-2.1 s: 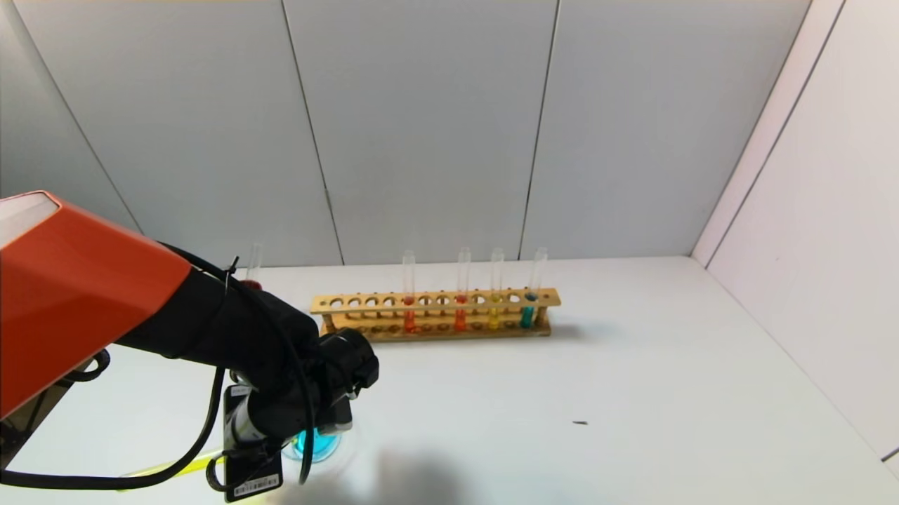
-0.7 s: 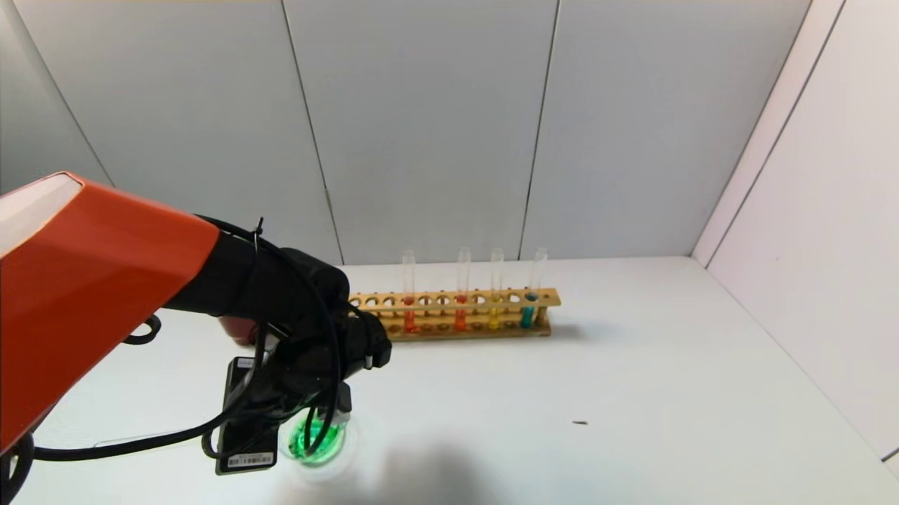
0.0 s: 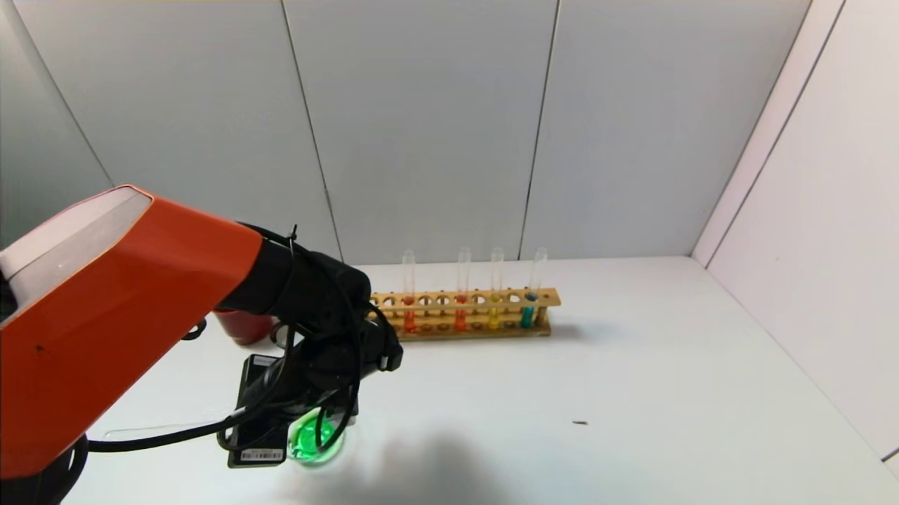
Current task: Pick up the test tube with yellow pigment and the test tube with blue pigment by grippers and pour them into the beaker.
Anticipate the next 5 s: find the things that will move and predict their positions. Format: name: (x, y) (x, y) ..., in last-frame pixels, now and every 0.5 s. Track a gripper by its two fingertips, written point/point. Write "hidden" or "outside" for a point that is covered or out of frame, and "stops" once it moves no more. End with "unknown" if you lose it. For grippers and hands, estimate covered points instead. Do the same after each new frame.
test tube with yellow pigment: (211, 426) (215, 424) (216, 424) (212, 424) (198, 430) (193, 430) (205, 419) (226, 337) (188, 224) (184, 189) (214, 217)
robot's left gripper: (237, 424)/(235, 438) (241, 423)/(239, 436) (243, 423)/(240, 437) (240, 423)/(237, 436) (230, 422)/(230, 436) (210, 421)/(213, 435) (230, 402)/(236, 414) (233, 316)/(245, 322) (183, 215)/(197, 216) (184, 196)/(196, 196) (214, 216)/(225, 216)

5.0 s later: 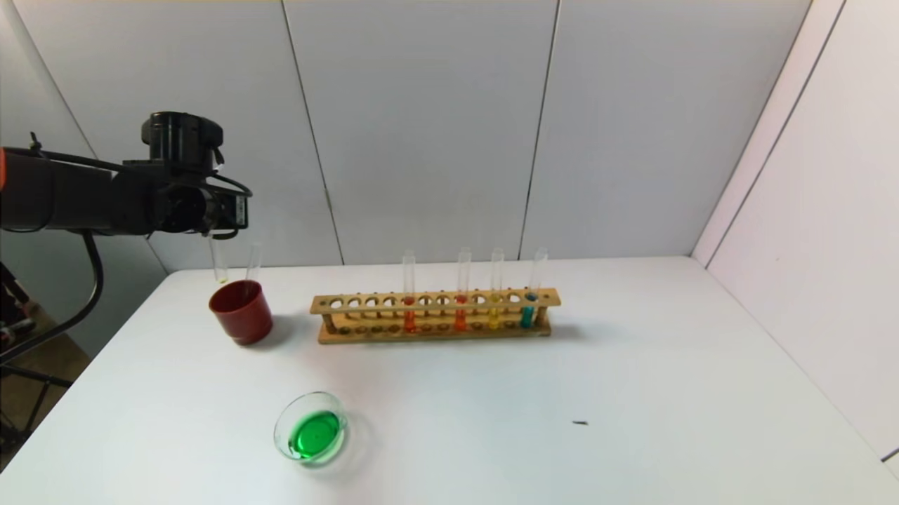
test tube with yellow pigment: (214, 217) (222, 241) (226, 260) (229, 283) (227, 295) stops
robot's left gripper: (214, 216)/(225, 216) (222, 234)/(232, 233) (223, 247)/(233, 246) (218, 258)/(248, 257) (192, 246)/(259, 244) (149, 216)/(230, 214) (38, 220)/(149, 215) outside outside outside outside

